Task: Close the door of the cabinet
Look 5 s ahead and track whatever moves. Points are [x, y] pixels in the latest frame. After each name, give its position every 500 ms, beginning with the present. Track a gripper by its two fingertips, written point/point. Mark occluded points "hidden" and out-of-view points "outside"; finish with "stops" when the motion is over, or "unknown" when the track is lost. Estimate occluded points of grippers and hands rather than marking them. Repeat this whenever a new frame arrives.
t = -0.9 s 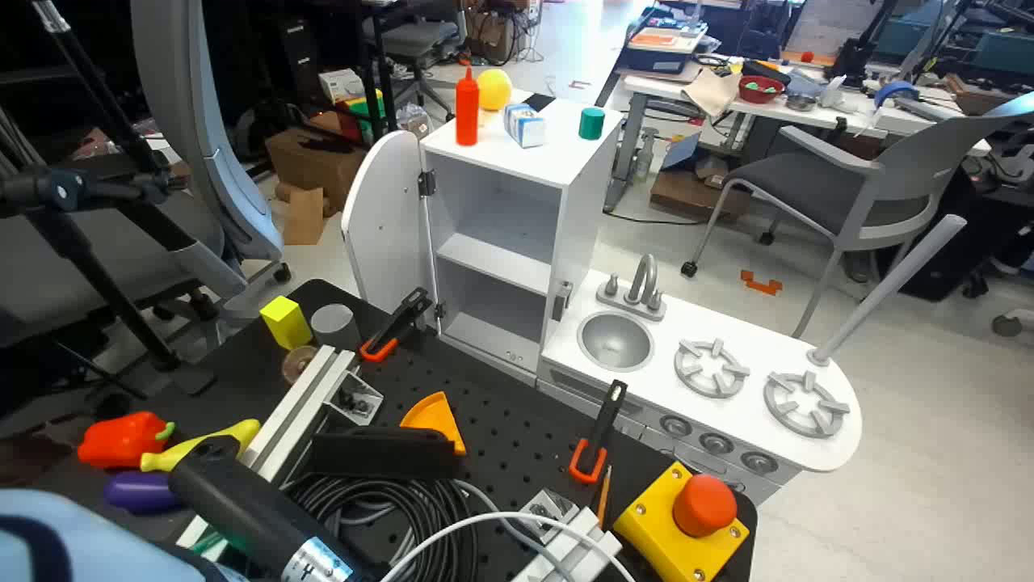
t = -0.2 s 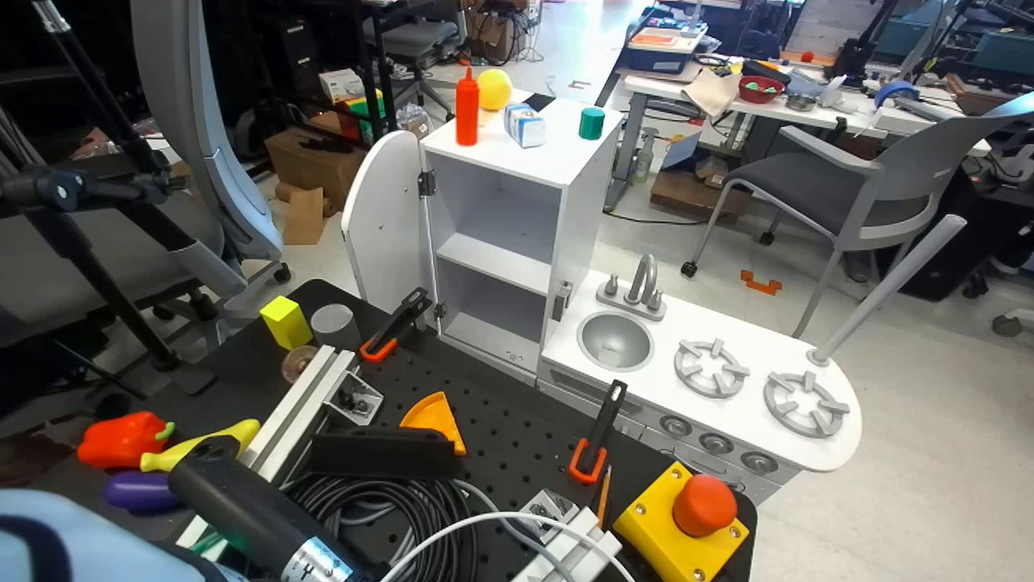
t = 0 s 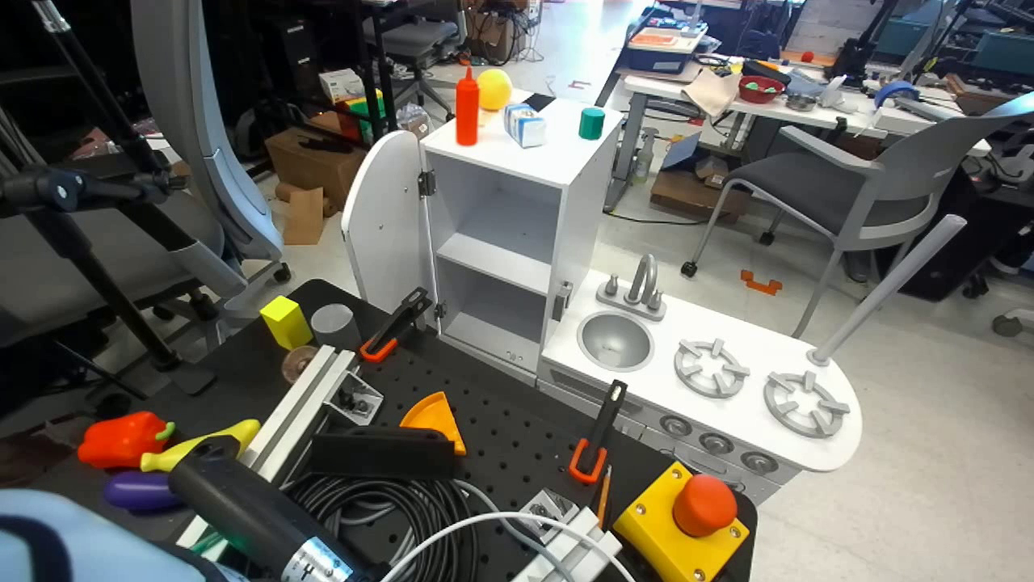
white cabinet door: [388, 231] [388, 231] [388, 231] [388, 231] [388, 231] [388, 231] [392, 235] [436, 246] [463, 251] [473, 252] [480, 251]
gripper: outside [729, 46]/[582, 46] [608, 139]/[499, 152] [525, 167]/[431, 180] [406, 171]/[331, 153] [371, 167]/[315, 142] [420, 185]/[376, 163] [463, 174]/[424, 153] [466, 169]/[426, 153] [475, 155]/[431, 145] [555, 80]/[506, 77]

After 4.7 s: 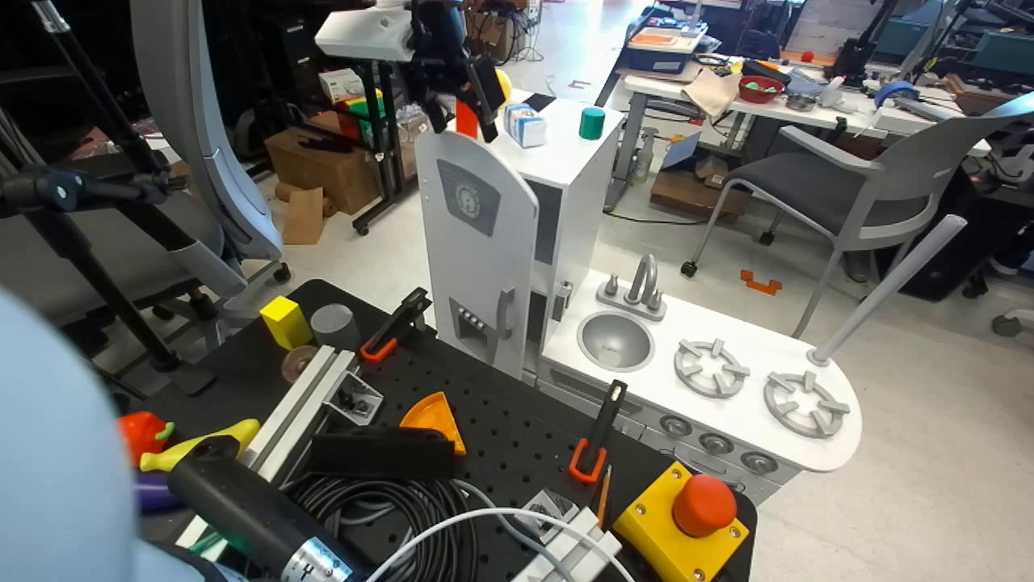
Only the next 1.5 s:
gripper: [493, 134]/[447, 126] [599, 51]/[549, 49] [614, 67]/[568, 68] [614, 68]/[568, 68]

